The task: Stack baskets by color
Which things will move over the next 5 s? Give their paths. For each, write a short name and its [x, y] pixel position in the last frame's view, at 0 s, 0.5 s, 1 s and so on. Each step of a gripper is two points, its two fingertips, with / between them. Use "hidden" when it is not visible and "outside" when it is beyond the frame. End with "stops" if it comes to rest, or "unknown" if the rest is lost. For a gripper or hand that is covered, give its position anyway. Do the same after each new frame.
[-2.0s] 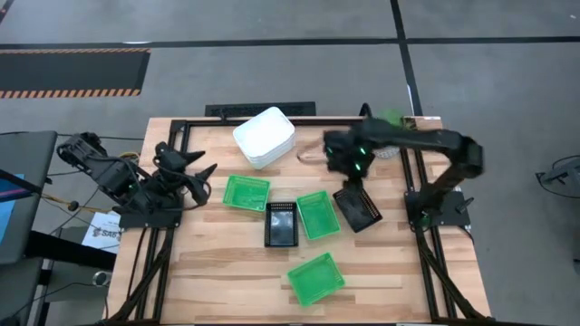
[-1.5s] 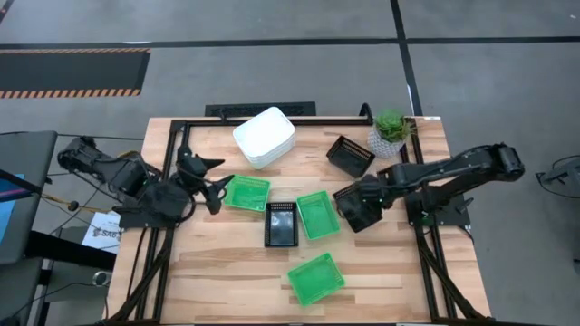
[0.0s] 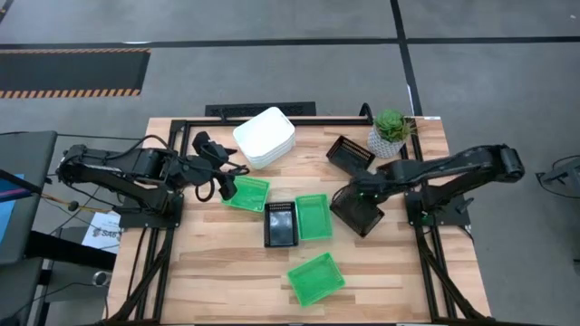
black plastic basket: [357, 211] [357, 167] [352, 152] [353, 158] [353, 162] stops
black plastic basket: [281, 225] [281, 225] [281, 225] [281, 225] [281, 225] [281, 225] [281, 225] [281, 225] [283, 223] [284, 212] [304, 175]
robot's right gripper: [365, 200]/[366, 199] [368, 149]/[368, 149] [361, 141]/[361, 141] [357, 148]/[358, 147] [355, 150]/[358, 144] [332, 162]/[334, 153] [287, 195]/[287, 184] [282, 209]/[280, 198] [284, 205]/[283, 202] [282, 195]/[282, 194] [323, 164]/[323, 164]

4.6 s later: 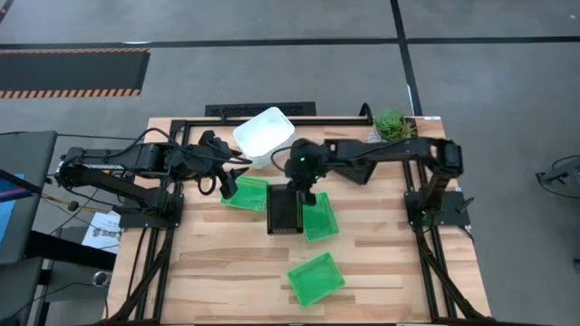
black plastic basket: [285, 209] [314, 171] [353, 156] [356, 158] [355, 160] stops
robot's left gripper: [241, 154]/[248, 167] [240, 145]/[248, 158] [240, 145]/[248, 157] [240, 145]/[248, 157] [240, 145]/[248, 157] [239, 146]/[247, 158] [239, 146]/[247, 159] [246, 143]/[253, 157] [251, 139]/[258, 154] [257, 157]/[261, 172] [260, 178]/[257, 194]
robot's right gripper: [287, 190]/[287, 189] [335, 164]/[335, 164] [372, 161]/[372, 162] [374, 164]/[375, 165] [372, 167]/[377, 169] [365, 159]/[378, 159] [354, 171]/[365, 166] [334, 195]/[343, 189] [329, 195]/[337, 190] [317, 204]/[325, 198] [312, 194]/[318, 186]

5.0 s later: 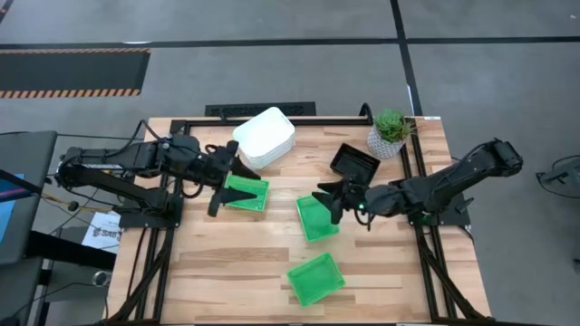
green plastic basket: [317, 216] [317, 216] [317, 216] [318, 216] [323, 212] [325, 205] stops
green plastic basket: [315, 279] [315, 279] [315, 279] [315, 279] [315, 279] [315, 279] [315, 279] [316, 279] [318, 280] [325, 243] [326, 203]
robot's left gripper: [260, 178]/[257, 194] [249, 186]/[251, 200] [246, 213]/[247, 227] [238, 228]/[240, 242] [238, 225]/[241, 239] [239, 223]/[241, 236] [239, 226]/[240, 240] [239, 224]/[241, 238] [239, 224]/[241, 238] [239, 221]/[241, 235] [240, 218]/[243, 231]
robot's right gripper: [312, 194]/[318, 186] [303, 229]/[309, 219] [309, 222]/[317, 214] [332, 216]/[338, 212] [332, 203]/[338, 200] [320, 188]/[327, 182] [329, 251]/[336, 244] [328, 265]/[335, 259] [332, 267]/[335, 264] [334, 237]/[335, 237] [347, 195]/[347, 195]

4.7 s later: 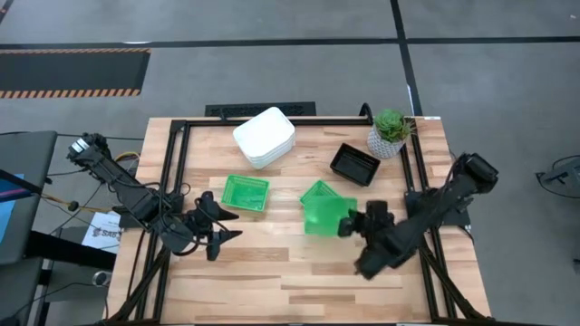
green plastic basket: [330, 216] [324, 194] [324, 193] [325, 194] stops
robot's right gripper: [348, 208]/[348, 208] [342, 191]/[343, 191] [343, 191]/[344, 191] [345, 190]/[346, 190] [345, 190]/[347, 190] [344, 191]/[347, 192] [340, 194]/[342, 194] [347, 197]/[351, 198] [349, 199]/[363, 200] [350, 200]/[364, 198] [347, 201]/[359, 201]

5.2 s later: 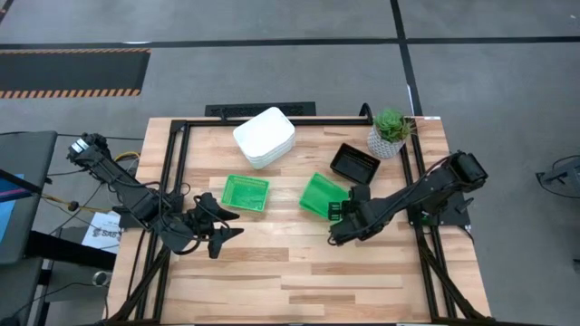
green plastic basket: [246, 193] [246, 193] [246, 193] [246, 193] [246, 193] [246, 193] [248, 193] [259, 192] [282, 192] [321, 194] [337, 194]
stack of white baskets: [265, 138] [265, 138] [265, 138] [265, 138] [265, 138] [265, 138] [269, 138] [292, 138] [306, 138] stops
robot's left gripper: [240, 217]/[243, 230] [242, 217]/[246, 229] [236, 210]/[241, 222] [229, 194]/[237, 203] [229, 189]/[237, 196] [223, 188]/[228, 195] [222, 189]/[227, 196] [221, 187]/[226, 194] [220, 185]/[226, 193] [220, 183]/[226, 191] [219, 180]/[226, 187]
robot's right gripper: [347, 201]/[356, 201] [322, 187]/[329, 185] [309, 188]/[315, 185] [308, 191]/[314, 187] [277, 204]/[281, 200] [257, 209]/[258, 196] [263, 212]/[261, 198] [263, 203]/[262, 202] [285, 206]/[285, 205] [330, 214]/[330, 214] [347, 217]/[346, 217]

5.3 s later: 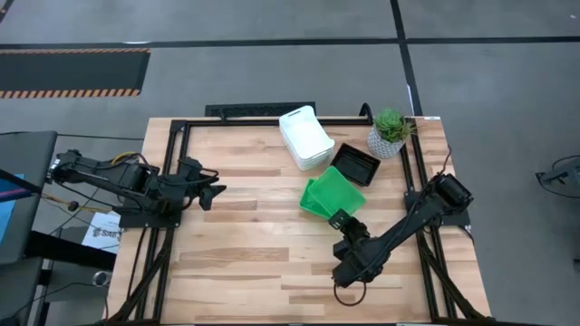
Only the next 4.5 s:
robot's right gripper: [347, 215]/[346, 215] [349, 211]/[349, 211] [342, 204]/[342, 204] [337, 207]/[337, 207] [336, 207]/[336, 207] [347, 210]/[346, 210] stops

